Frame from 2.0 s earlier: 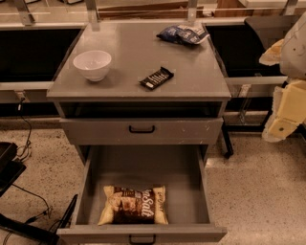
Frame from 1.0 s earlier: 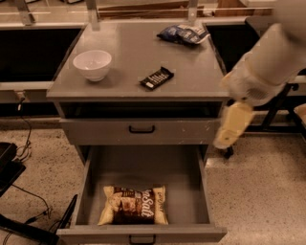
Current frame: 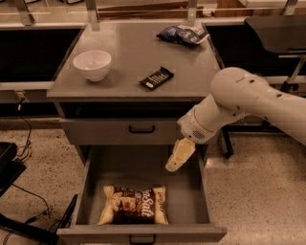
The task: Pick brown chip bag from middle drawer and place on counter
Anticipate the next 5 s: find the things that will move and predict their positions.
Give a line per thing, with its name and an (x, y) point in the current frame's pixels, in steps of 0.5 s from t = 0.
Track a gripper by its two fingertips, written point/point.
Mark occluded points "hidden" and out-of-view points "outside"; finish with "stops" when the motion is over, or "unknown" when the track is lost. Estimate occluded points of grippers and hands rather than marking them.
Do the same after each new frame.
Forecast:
robot gripper with yellow fingers: (170, 169)/(169, 164) (165, 174)/(164, 168) (151, 186)/(149, 181) (143, 192)/(143, 186) (135, 197)/(136, 190) (129, 203)/(131, 195) (127, 209)/(129, 200) (125, 212)/(128, 200) (123, 211)/(126, 201) (122, 210)/(125, 202) (122, 209)/(124, 201)

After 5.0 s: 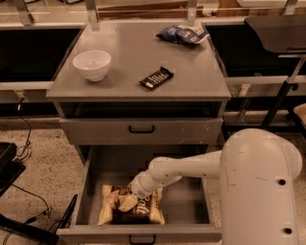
brown chip bag: (131, 205) (134, 192) (137, 171) (137, 131) (133, 114) (135, 103) (145, 80) (159, 47) (162, 24) (156, 20) (143, 7)
robot gripper with yellow fingers: (122, 209)/(124, 201) (125, 198)/(127, 191) (128, 178)/(129, 172) (125, 137)/(126, 131) (120, 121)/(122, 114) (121, 110)/(123, 104) (130, 88)/(131, 81) (143, 55)/(144, 49) (146, 33)/(147, 27) (141, 27)/(142, 22) (132, 11)/(133, 7)

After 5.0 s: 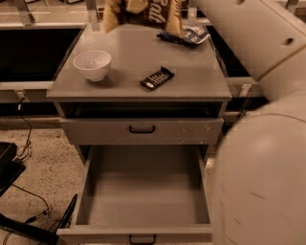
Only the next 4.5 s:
brown chip bag: (143, 7) (125, 7) (115, 7) (110, 6) (104, 6) (103, 14) (98, 41) stops
robot gripper with yellow fingers: (132, 11)/(133, 7) (114, 13)/(115, 8) (104, 13)/(106, 9) (100, 12)/(102, 8) (95, 12)/(97, 8) (96, 14)/(97, 8) (98, 26)/(97, 13) (98, 26)/(97, 13) outside outside

